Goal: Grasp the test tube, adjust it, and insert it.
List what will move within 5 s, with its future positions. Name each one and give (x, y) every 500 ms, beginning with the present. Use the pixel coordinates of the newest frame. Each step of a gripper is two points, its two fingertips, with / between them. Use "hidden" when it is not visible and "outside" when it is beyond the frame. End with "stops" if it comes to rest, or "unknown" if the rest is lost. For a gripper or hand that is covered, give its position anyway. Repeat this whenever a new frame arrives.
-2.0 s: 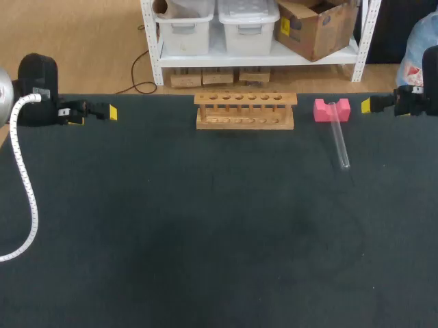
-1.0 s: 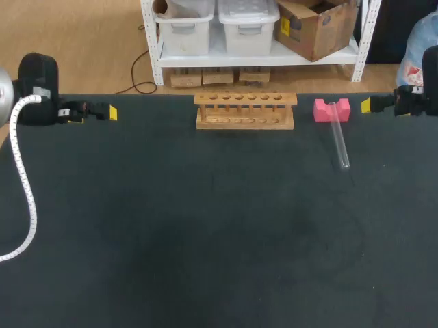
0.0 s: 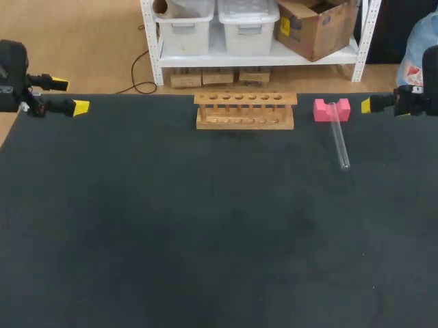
robot's left gripper: (66, 87)/(85, 107) (80, 78)/(92, 101) (101, 80)/(102, 104) (119, 80)/(115, 102) (121, 79)/(118, 101) stops
robot's right gripper: (365, 108)/(396, 110) (365, 108)/(396, 110) (365, 108)/(396, 110) (365, 108)/(396, 110) (365, 108)/(396, 110) (366, 106)/(397, 104) (349, 95)/(383, 90) (336, 100)/(373, 98) (324, 113)/(362, 109) (317, 121)/(355, 118) (318, 123)/(357, 120)

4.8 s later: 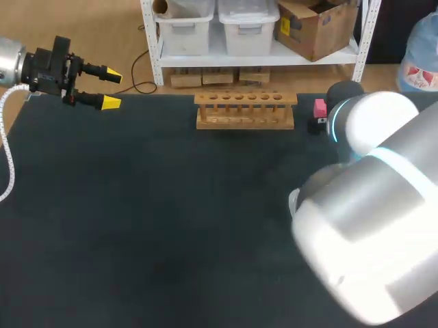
clear glass test tube: hidden hidden (339, 135) (339, 135) (339, 135) (339, 135) (341, 135) (343, 131) (344, 128) (334, 121) (304, 119)
robot's right gripper: (317, 124)/(355, 121) (316, 124)/(354, 122) (322, 127)/(359, 125) (321, 131)/(357, 127) (326, 131)/(351, 128) (331, 133)/(345, 131) (334, 133)/(342, 132) (337, 134)/(345, 133) (338, 126)/(346, 125) (331, 116)/(339, 116) (304, 114)/(314, 114)

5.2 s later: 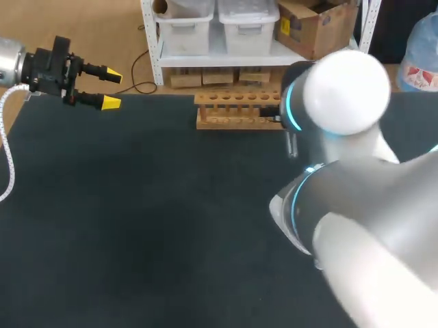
clear glass test tube: (289, 120) (270, 116) (267, 116) (267, 122) (267, 127) (268, 127) (269, 117) (277, 87) (280, 61) (277, 48) (274, 44)
robot's right gripper: (284, 115)/(293, 115) (265, 115)/(274, 114) (264, 114)/(273, 114) (265, 120)/(273, 119) (264, 122)/(272, 122) (263, 124)/(272, 123) (263, 116)/(272, 116) (272, 87)/(281, 87) (276, 61)/(286, 61) (275, 37)/(284, 37) (271, 35)/(280, 36)

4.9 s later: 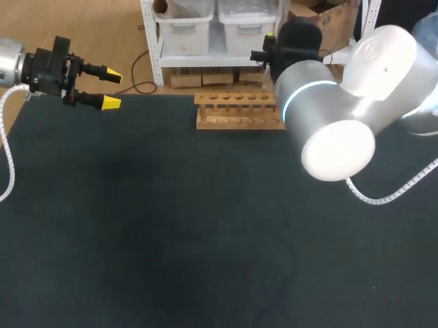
clear glass test tube: (274, 44) (270, 44) (268, 47) (268, 55) (268, 60) (268, 66) (266, 74) (267, 79) stops
robot's right gripper: (273, 34)/(282, 35) (267, 37)/(276, 38) (264, 39)/(273, 40) (266, 46)/(275, 47) (267, 52)/(276, 52) (266, 58)/(275, 58) (264, 67)/(272, 67) (264, 72)/(272, 73) (265, 75)/(273, 75) stops

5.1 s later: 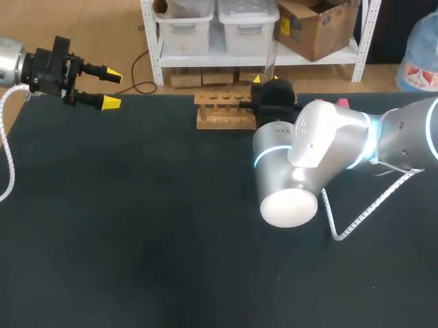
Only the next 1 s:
robot's right gripper: (261, 77)/(274, 78) (252, 76)/(285, 78) (253, 81)/(290, 80)

